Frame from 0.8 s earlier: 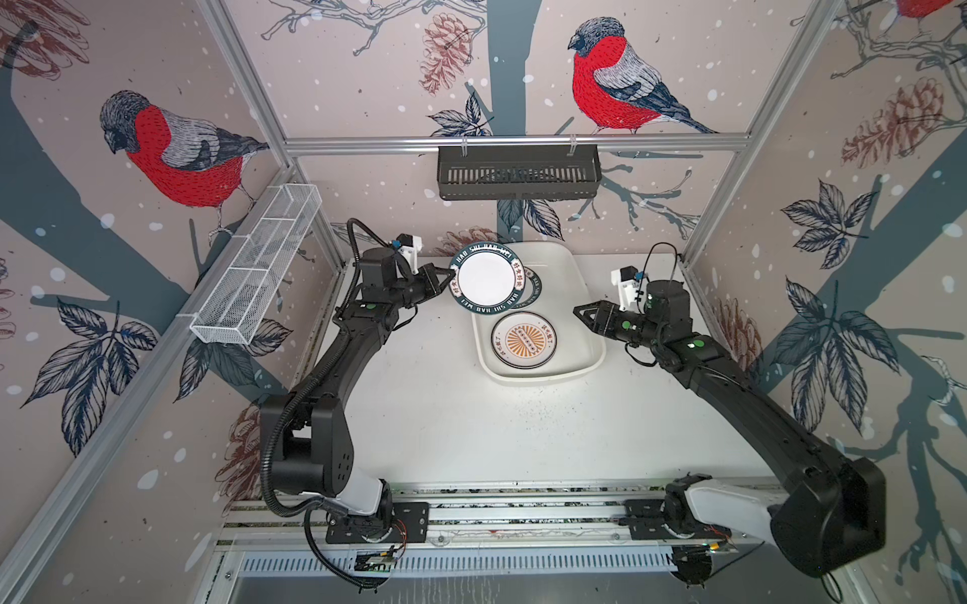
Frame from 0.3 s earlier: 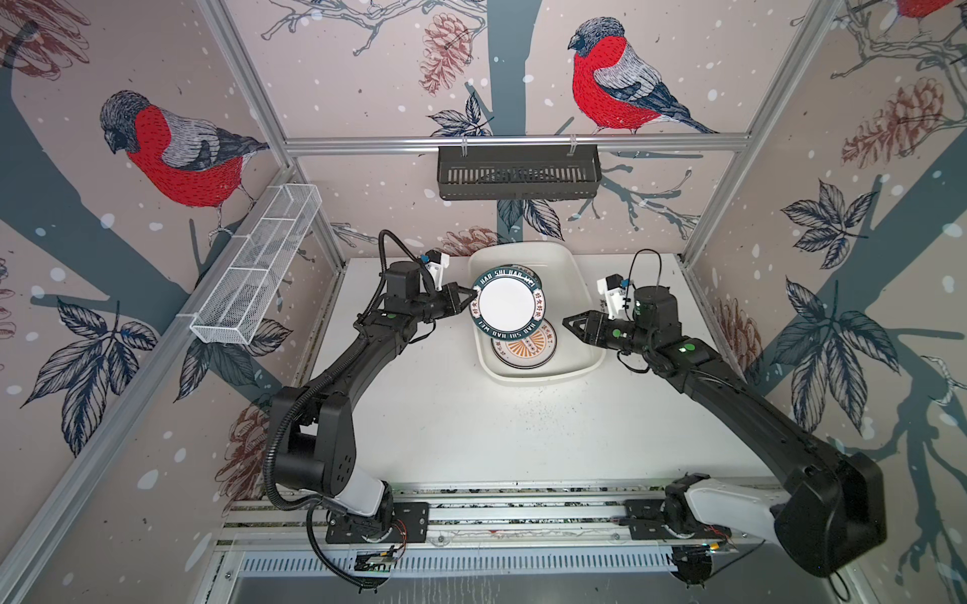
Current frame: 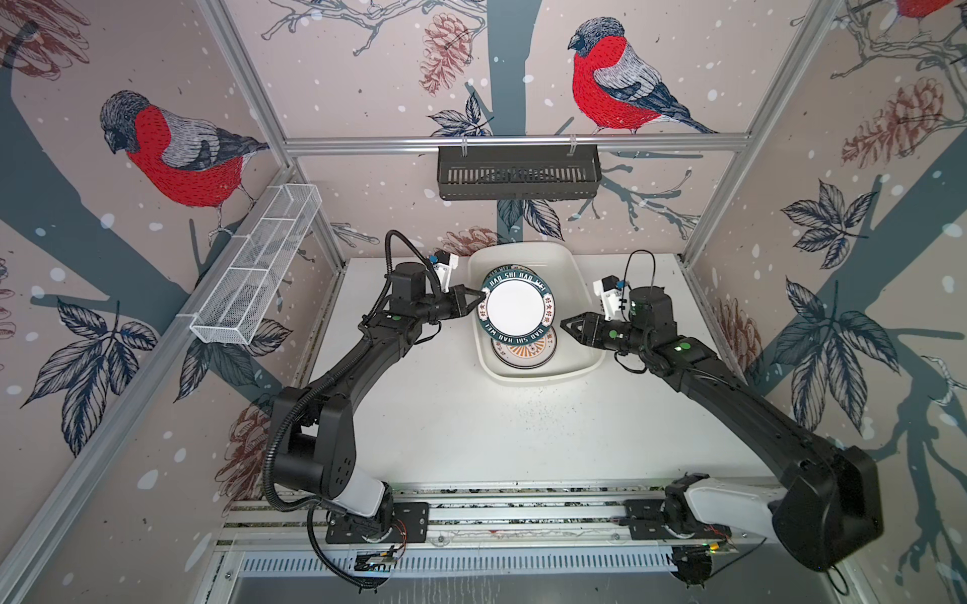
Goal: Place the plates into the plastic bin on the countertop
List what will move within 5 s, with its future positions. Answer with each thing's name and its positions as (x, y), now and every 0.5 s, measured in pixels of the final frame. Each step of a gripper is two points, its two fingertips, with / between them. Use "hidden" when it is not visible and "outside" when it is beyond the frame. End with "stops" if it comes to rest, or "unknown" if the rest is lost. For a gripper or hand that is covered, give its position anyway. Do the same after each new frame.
white plate with green lettered rim: (515, 308) (529, 313) (535, 317) (536, 317) (538, 317) (554, 312) (564, 311) (563, 311) (554, 316) (546, 323) (539, 330)
robot's left gripper: (485, 295)/(486, 295) (499, 299)/(499, 299) (504, 300)/(504, 300) (505, 301)/(505, 301) (502, 300)/(510, 301) (493, 284)/(506, 288) (462, 271)/(483, 278) (455, 255)/(478, 267) (447, 273)/(472, 284) stops
robot's right gripper: (561, 323)/(569, 326) (560, 326)/(569, 328) (562, 324)/(566, 325) (563, 323)/(564, 323) (566, 322)/(567, 322) (583, 318)/(583, 318) (591, 318)/(591, 318) (588, 315)/(588, 316) (579, 319)/(579, 319) (563, 329)/(564, 329) (557, 333)/(558, 333)

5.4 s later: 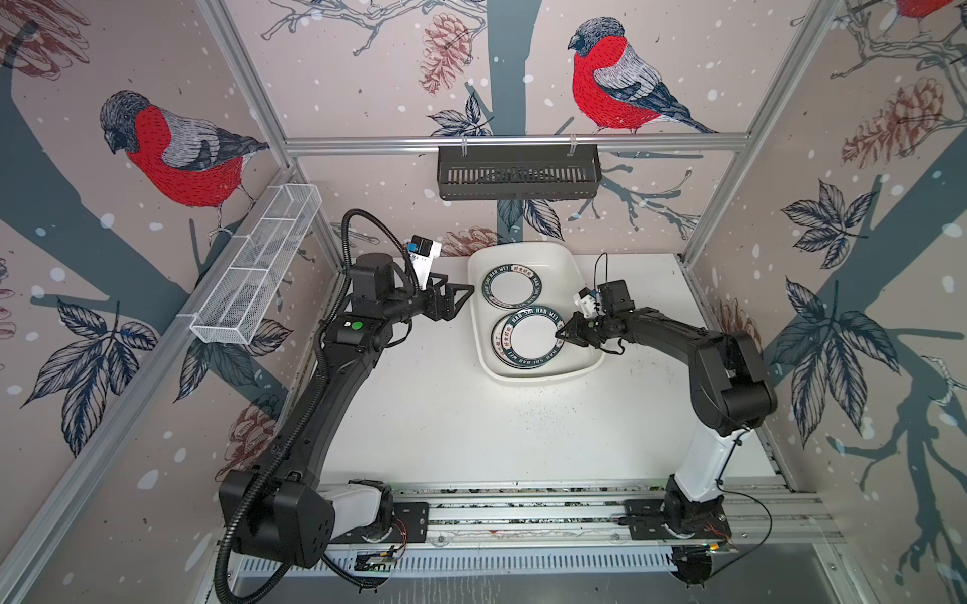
robot's left gripper: (450, 278)/(473, 289) (450, 278)/(473, 288) (451, 279)/(474, 289) (452, 279)/(475, 290) (447, 278)/(472, 289) (420, 278)/(455, 283) (382, 291)/(421, 288) (365, 337)/(401, 330) (357, 339)/(394, 331) (373, 357)/(408, 354) (381, 335)/(416, 336)
robot's right gripper: (555, 335)/(557, 336) (554, 334)/(557, 336) (555, 336)/(560, 338) (555, 336)/(560, 338) (561, 320)/(568, 322) (582, 290)/(594, 295) (615, 292)/(641, 302) (640, 323)/(676, 332) (652, 345)/(689, 356) (649, 332)/(686, 340) (639, 333)/(676, 338)

